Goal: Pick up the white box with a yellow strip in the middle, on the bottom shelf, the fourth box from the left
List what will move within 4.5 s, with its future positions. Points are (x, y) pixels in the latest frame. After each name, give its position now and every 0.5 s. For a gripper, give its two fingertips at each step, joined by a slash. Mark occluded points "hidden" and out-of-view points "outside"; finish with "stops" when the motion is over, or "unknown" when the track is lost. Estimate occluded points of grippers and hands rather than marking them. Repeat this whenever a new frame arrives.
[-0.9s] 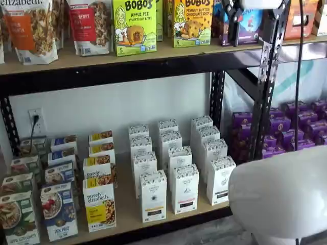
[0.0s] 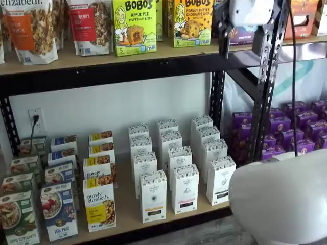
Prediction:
gripper: (225, 54)/(255, 51) (217, 76)/(245, 72) (204, 100)/(230, 96) (193, 119)/(218, 115) (182, 131)/(206, 128) (176, 145)/(199, 140) (174, 154)/(197, 148) (171, 159)/(192, 156) (166, 163)/(187, 160) (161, 168)/(181, 165)

